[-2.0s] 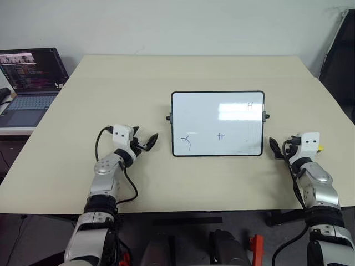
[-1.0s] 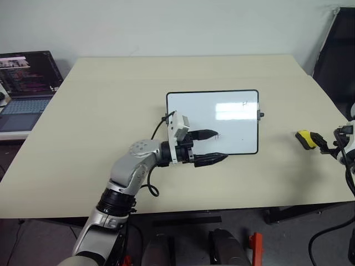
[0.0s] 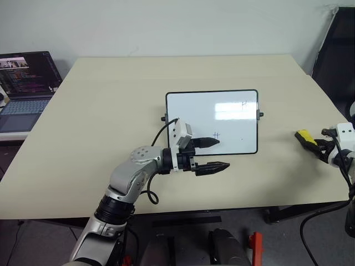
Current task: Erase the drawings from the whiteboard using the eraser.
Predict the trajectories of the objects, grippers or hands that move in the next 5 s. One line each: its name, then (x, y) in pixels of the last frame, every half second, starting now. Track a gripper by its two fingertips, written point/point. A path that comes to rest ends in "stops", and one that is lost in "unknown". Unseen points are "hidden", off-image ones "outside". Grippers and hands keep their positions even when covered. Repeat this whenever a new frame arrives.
yellow and black eraser: (306, 139) (257, 127) (209, 116) (189, 125) (187, 137) (192, 134) (205, 128) (259, 109) (280, 115) (301, 121) (292, 108)
left gripper: (220, 141)/(230, 165) (191, 142)/(201, 164) (161, 143)/(172, 164) (148, 141)/(160, 161) (150, 138)/(162, 158) (152, 133)/(164, 153) (156, 129)/(167, 149) (152, 115)/(163, 136) (152, 116)/(164, 137) (153, 117)/(164, 139) (154, 114)/(165, 136)
right gripper: (297, 137)/(311, 139) (247, 127)/(261, 126) (197, 117)/(211, 114) (179, 127)/(191, 122) (182, 139)/(186, 133) (186, 137)/(192, 131) (194, 130)/(205, 125) (242, 111)/(262, 108) (263, 117)/(283, 113) (285, 122)/(305, 119) (274, 109)/(295, 106)

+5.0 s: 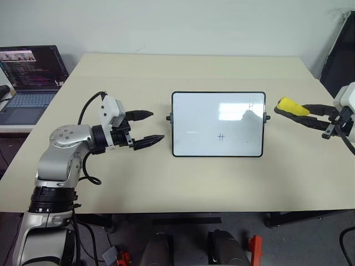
yellow and black eraser: (292, 108) (289, 105) (251, 114) (227, 133) (217, 153) (216, 147) (242, 134) (263, 127) (287, 117) (311, 106) (312, 103)
left gripper: (154, 114)/(165, 136) (155, 113)/(165, 136) (158, 120)/(168, 142) (162, 129)/(171, 151) (164, 129)/(173, 150) (165, 127)/(174, 149) (165, 125)/(175, 148) (162, 119)/(172, 141) (157, 109)/(167, 133) (153, 99)/(163, 124) (153, 98)/(163, 124)
right gripper: (274, 109)/(295, 106) (271, 106)/(292, 104) (237, 115)/(254, 112) (217, 134)/(228, 130) (211, 157)/(216, 150) (211, 150)/(217, 144) (233, 135)/(243, 131) (250, 127)/(264, 125) (271, 117)/(289, 115) (293, 107)/(314, 106) (295, 103)/(316, 102)

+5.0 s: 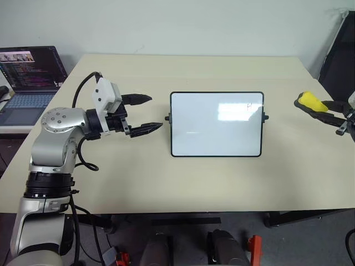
yellow and black eraser: (312, 103) (295, 90) (266, 105) (243, 125) (251, 110) (243, 113) (248, 106) (241, 111) (277, 91) (315, 100) (320, 140)
left gripper: (153, 98)/(163, 124) (151, 98)/(163, 123) (151, 98)/(163, 123) (152, 98)/(163, 124) (153, 98)/(164, 124) (154, 99)/(164, 124) (154, 99)/(165, 124) (154, 100)/(165, 125) (167, 100)/(177, 125) (199, 109)/(209, 135) (219, 121)/(228, 148)
right gripper: (295, 103)/(316, 102) (279, 89)/(298, 90) (256, 102)/(269, 104) (234, 125)/(247, 122) (243, 109)/(256, 108) (232, 111)/(247, 111) (238, 105)/(252, 105) (232, 111)/(246, 109) (269, 94)/(283, 91) (307, 103)/(322, 100) (308, 135)/(326, 135)

